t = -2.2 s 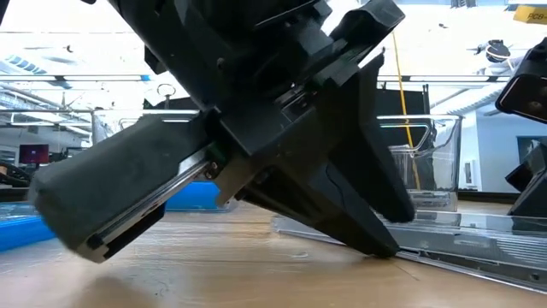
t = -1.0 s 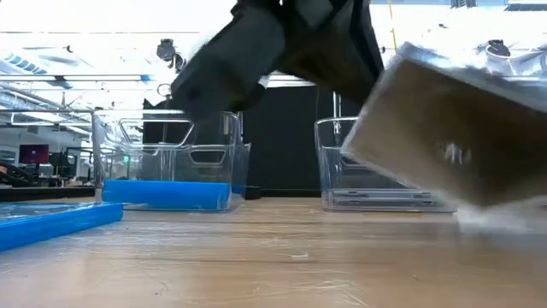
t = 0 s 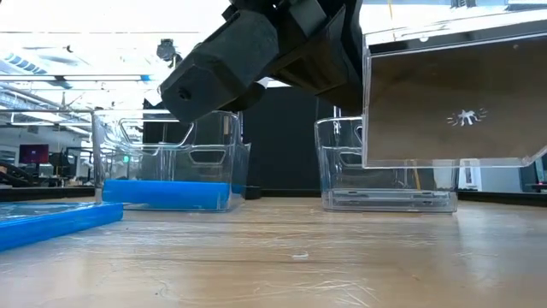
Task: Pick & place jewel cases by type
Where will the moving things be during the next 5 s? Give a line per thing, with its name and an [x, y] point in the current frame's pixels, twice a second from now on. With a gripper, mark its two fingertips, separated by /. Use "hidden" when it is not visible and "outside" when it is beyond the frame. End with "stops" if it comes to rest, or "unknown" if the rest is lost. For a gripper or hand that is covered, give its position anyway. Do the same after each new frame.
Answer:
clear jewel case: [462, 94] [451, 97] [434, 91] [417, 81] [402, 50] [415, 62] [410, 82] [411, 97] [419, 109] [419, 116] [429, 132]
left gripper: [362, 114]/[368, 104] [351, 117]/[358, 109] [344, 118]/[351, 110] [341, 115]/[347, 107] [338, 89]/[344, 81] [352, 104]/[359, 96] [333, 126]/[339, 118] [319, 145]/[325, 136] [313, 163]/[319, 153] [315, 168]/[321, 158] [322, 167]/[329, 153]
right gripper: outside outside outside [513, 117]/[544, 90] outside [495, 40]/[523, 4] outside outside [491, 111]/[476, 25] [473, 127]/[457, 54] [476, 108]/[471, 79]

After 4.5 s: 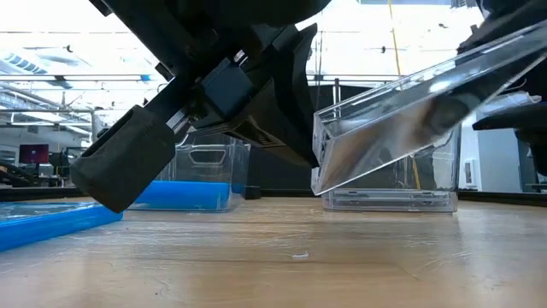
clear jewel case: [419, 116] [429, 132] [421, 128] [429, 125] hidden hidden hidden [378, 68] [377, 103] [380, 138] [406, 167]
clear plastic bin: [388, 163] [388, 163] [388, 163] [388, 163] [388, 163] [388, 163] [388, 163] [388, 163] [388, 163] [386, 163] [413, 160]
left gripper: [315, 168]/[321, 158] [322, 167]/[329, 153] [279, 172]/[293, 158] [203, 194]/[224, 168] [159, 138]/[178, 123] [138, 128]/[154, 118] [120, 136]/[134, 127] [134, 117]/[142, 113] [163, 99]/[174, 95] [159, 85]/[169, 80] [136, 76]/[147, 69]
right gripper: [473, 127]/[457, 54] [476, 108]/[471, 79] [480, 99]/[477, 82] [516, 99]/[509, 83] outside outside outside [397, 38]/[400, 45] [386, 72]/[389, 80] [368, 109]/[371, 116] [357, 137]/[366, 134]

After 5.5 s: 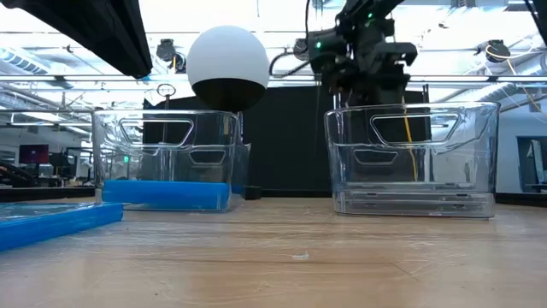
clear jewel case: [409, 187] [409, 187] [409, 187] [409, 187] [409, 187] [409, 187] [409, 187] [409, 187] [417, 184] [452, 186] [462, 187]
clear plastic bin: [413, 160] [413, 160] [413, 160] [413, 160] [413, 160] [413, 160] [413, 160] [413, 160] [421, 157] [454, 152] [463, 151]
right gripper: [352, 128]/[372, 124] [366, 42]/[381, 67] outside [368, 3]/[326, 11] [346, 10]/[308, 28] [239, 104]/[172, 75] [269, 133]/[184, 113] [267, 147]/[205, 120] [257, 179]/[183, 172] [253, 181]/[160, 176] [409, 60]/[358, 67]

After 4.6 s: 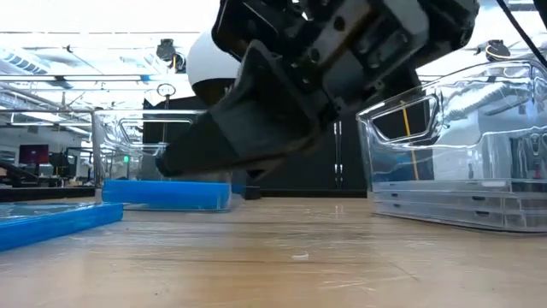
clear jewel case: [462, 187] [462, 187] [462, 187] [462, 187] [465, 187] [471, 187] [472, 187] [476, 187] [461, 187] [442, 187] [422, 187]
clear plastic bin: [463, 151] [463, 151] [463, 151] [463, 151] [467, 152] [473, 152] [474, 152] [479, 152] [464, 153] [445, 155] [425, 157]
right gripper: [253, 176]/[159, 166] [448, 31]/[408, 43] [489, 38]/[465, 47] [491, 84]/[475, 84] [508, 108]/[496, 103] [535, 116]/[524, 110] [523, 115]/[513, 107] [507, 108]/[493, 112] [480, 121]/[466, 126] [449, 138]/[437, 142] [419, 156]/[409, 157]

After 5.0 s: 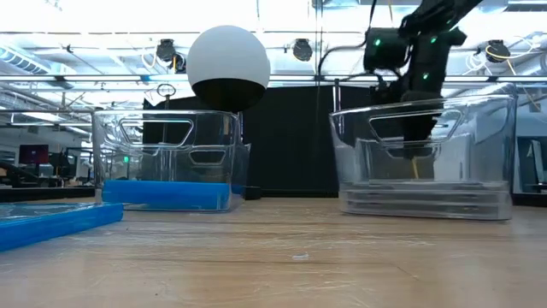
right gripper: [419, 156]/[409, 157] [404, 159]/[395, 160] [389, 162]/[381, 162] [380, 163]/[366, 163] [384, 136]/[363, 133] [393, 42]/[360, 36] [383, 15]/[345, 14] [369, 7]/[327, 12] [264, 57]/[152, 31] [205, 117]/[53, 84] [195, 165]/[77, 158]

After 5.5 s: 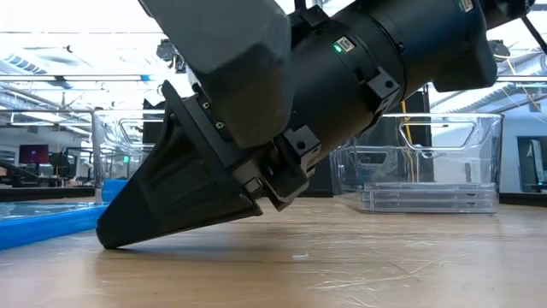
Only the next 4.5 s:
blue disc case: [38, 222] [38, 222] [38, 222] [38, 222] [45, 233] [53, 240] [54, 240] [47, 225] [39, 180] [35, 103]
right gripper: [171, 218]/[103, 240] [146, 220]/[98, 237] [134, 223]/[100, 236] [126, 227]/[103, 235] [124, 233]/[112, 237] [136, 236]/[129, 239] [139, 237]/[132, 240] [129, 239]/[120, 241] [137, 203]/[89, 190] [188, 109]/[43, 57]

